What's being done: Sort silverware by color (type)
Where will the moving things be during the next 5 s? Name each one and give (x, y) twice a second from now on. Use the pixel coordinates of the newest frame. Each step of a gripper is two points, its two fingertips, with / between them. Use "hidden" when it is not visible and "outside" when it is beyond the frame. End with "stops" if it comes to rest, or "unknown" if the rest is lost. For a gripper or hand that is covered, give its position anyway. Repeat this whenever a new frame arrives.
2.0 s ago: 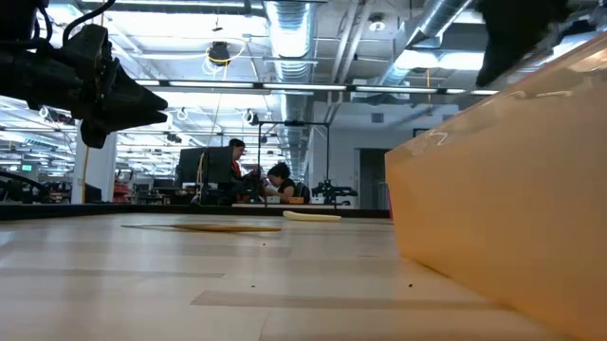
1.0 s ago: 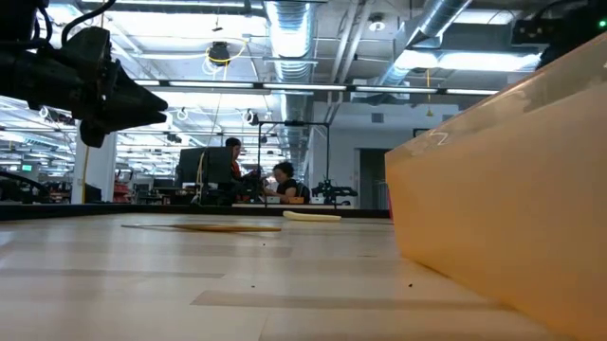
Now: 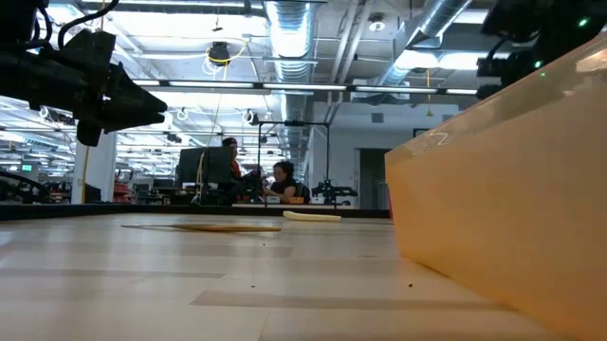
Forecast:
robot's right gripper: (494, 143)/(496, 142) (464, 158)/(465, 158) (479, 160)/(480, 161) (485, 198)/(487, 198) (503, 225)/(505, 225) (500, 224)/(503, 224) (495, 222)/(502, 222) (483, 213)/(495, 212) (443, 168)/(454, 169) (372, 106)/(380, 113) (285, 104)/(295, 114)

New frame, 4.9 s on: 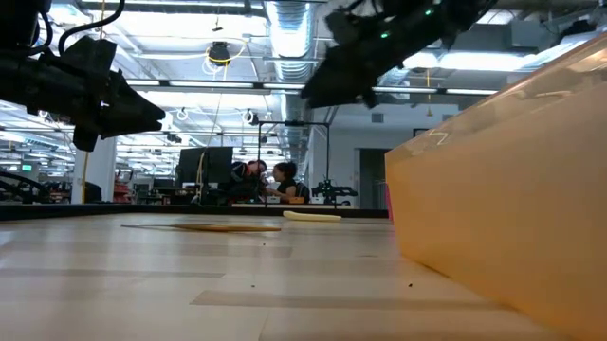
thin orange-gold knife: (209, 228) (209, 228) (209, 228) (222, 226) (236, 213) (260, 206) (260, 205) (293, 217) (334, 217) (377, 184) (386, 132)
robot's right gripper: (304, 99)/(313, 108) (234, 144)/(247, 152) (195, 220)/(212, 219) (230, 245)/(245, 242) (237, 228)/(239, 228) (261, 208)/(263, 208) (261, 208)/(263, 208) (288, 224)/(290, 224) (323, 223)/(325, 223) (369, 198)/(371, 196) (371, 136)/(373, 135)

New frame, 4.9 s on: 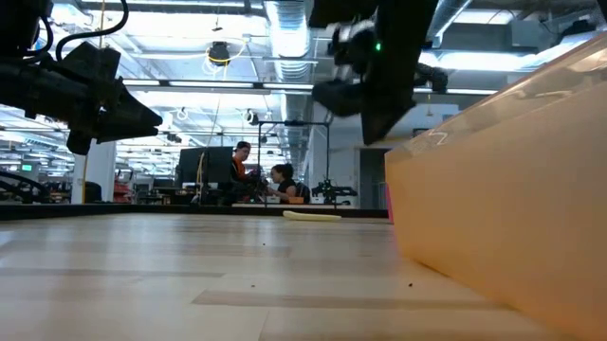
thin orange-gold knife: (382, 141) (399, 98) (453, 102) hidden hidden hidden hidden hidden hidden hidden hidden
robot's right gripper: (371, 152)/(372, 152) (399, 100)/(400, 100) (447, 107)/(449, 106) (517, 98)/(519, 98) outside outside outside outside outside outside outside

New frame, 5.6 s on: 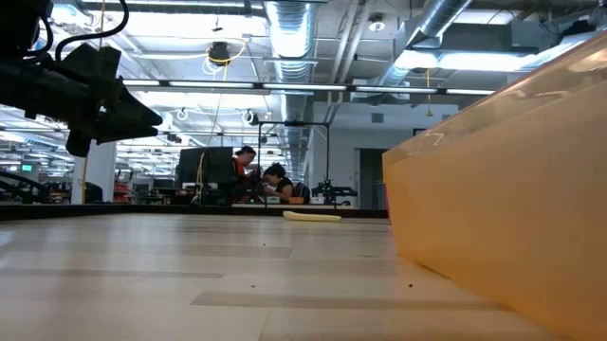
robot's left gripper: (158, 131)/(164, 122) (158, 131)/(164, 122) (158, 131)/(164, 122) (158, 131)/(164, 122) (158, 131)/(164, 123) (159, 131)/(164, 123) (159, 131)/(164, 123) (157, 134)/(163, 126) (156, 138)/(161, 132) (155, 142)/(160, 135) (153, 146)/(159, 139)
robot's right gripper: outside outside outside outside outside outside outside (402, 48)/(406, 58) (327, 101)/(340, 108) (314, 163)/(328, 163) (310, 202)/(326, 199)

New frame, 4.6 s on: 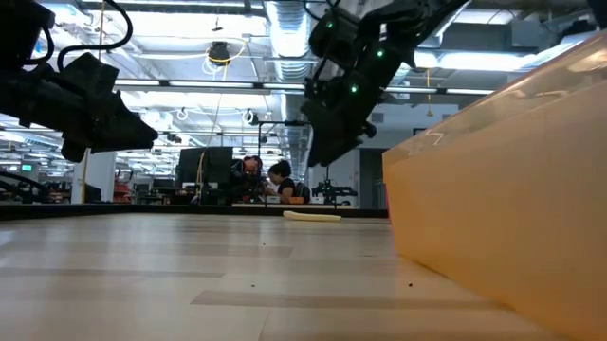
knife with pale yellow handle: (321, 219) (321, 219) (323, 219) (325, 220) (315, 221) (283, 224) (283, 225) (287, 225) (282, 219) (270, 199) (266, 178)
robot's right gripper: (313, 169)/(327, 169) (314, 205)/(331, 202) (330, 213)/(347, 210) (331, 233)/(346, 230) (310, 232)/(326, 231) (266, 224)/(284, 227) (269, 233)/(285, 233) (285, 240)/(289, 240) (278, 232)/(282, 232) (267, 207)/(271, 207) (263, 183)/(267, 183)

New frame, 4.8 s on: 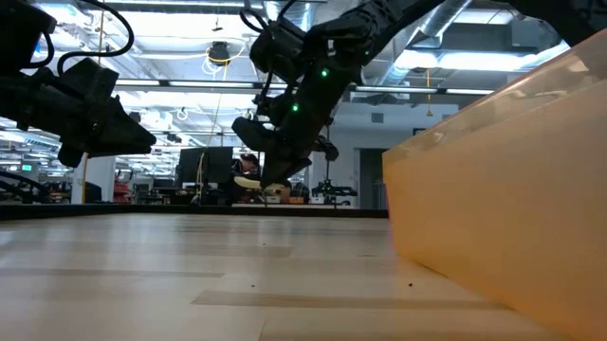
knife with pale yellow handle: (266, 185) (266, 167) (264, 132) (264, 66) (284, 27) (317, 17) (338, 12) (340, 5) hidden hidden (450, 14)
robot's right gripper: (264, 191)/(268, 192) (265, 174)/(268, 174) (264, 143)/(267, 143) (254, 74)/(258, 75) (255, 37)/(259, 39) (308, 25)/(313, 28) (357, 12)/(363, 15) outside outside outside outside

